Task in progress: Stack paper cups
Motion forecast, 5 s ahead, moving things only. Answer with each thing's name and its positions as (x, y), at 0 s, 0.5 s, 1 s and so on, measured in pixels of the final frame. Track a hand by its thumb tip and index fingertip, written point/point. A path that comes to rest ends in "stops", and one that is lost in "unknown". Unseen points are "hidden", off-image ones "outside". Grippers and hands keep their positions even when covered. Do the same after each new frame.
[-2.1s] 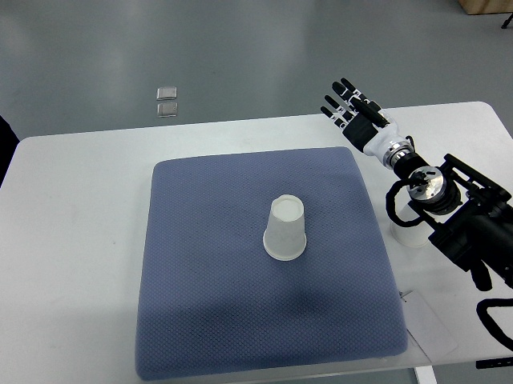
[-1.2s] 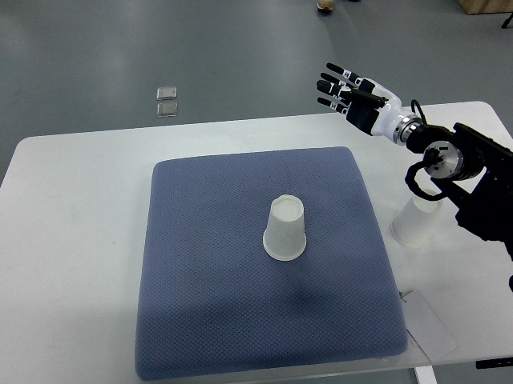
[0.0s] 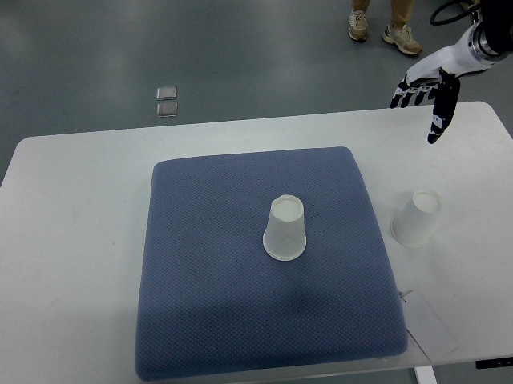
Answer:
white paper cup: (416, 219) (416, 219) (416, 219) (416, 219) (416, 219) (416, 219) (416, 219) (414, 218) (413, 202) (411, 172) (406, 113)
black and white robot hand: (430, 142)/(392, 106) (439, 175)/(402, 140) (439, 198)/(406, 161) (438, 211)/(408, 174) (436, 216)/(408, 180) (435, 220)/(408, 186) (432, 223)/(408, 191) (429, 222)/(408, 196) (428, 205)/(407, 181) (428, 175)/(405, 151) (425, 117)/(398, 92)

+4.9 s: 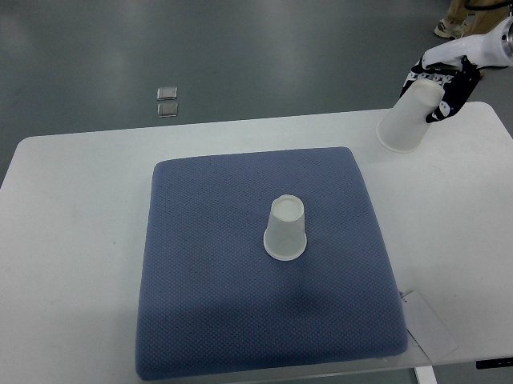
white paper cup: (409, 117) (394, 100) (322, 118) (287, 140) (285, 158) (284, 171) (285, 181) (287, 184) (287, 186) (285, 188) (284, 190)
black and white robot hand: (428, 121)/(402, 95) (415, 103)/(385, 78) (344, 118)/(309, 96) (310, 139)/(272, 118) (307, 156)/(269, 138) (305, 170)/(268, 151) (306, 180)/(271, 161) (307, 183)/(273, 164) (307, 186)/(273, 166) (306, 188)/(271, 168) (305, 190)/(269, 170)

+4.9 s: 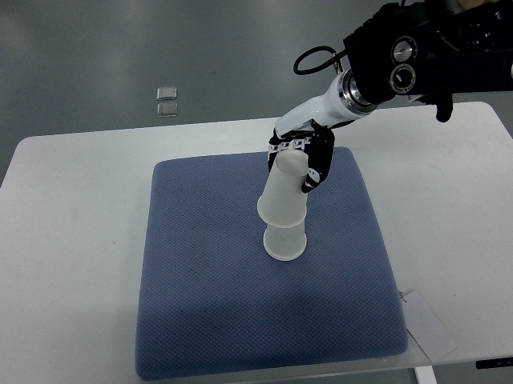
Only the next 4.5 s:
white paper cup: (284, 190) (285, 190) (291, 191) (294, 194) (291, 207) (287, 220) (285, 226) stops
black and white robot hand: (305, 190)/(269, 170) (306, 190)/(270, 170) (312, 191)/(276, 171) (315, 187)/(280, 165) (314, 161)/(286, 130) (313, 135)/(291, 95) (333, 115)/(315, 78) (367, 100)/(350, 72) (385, 93)/(370, 70) (363, 100)/(348, 73)

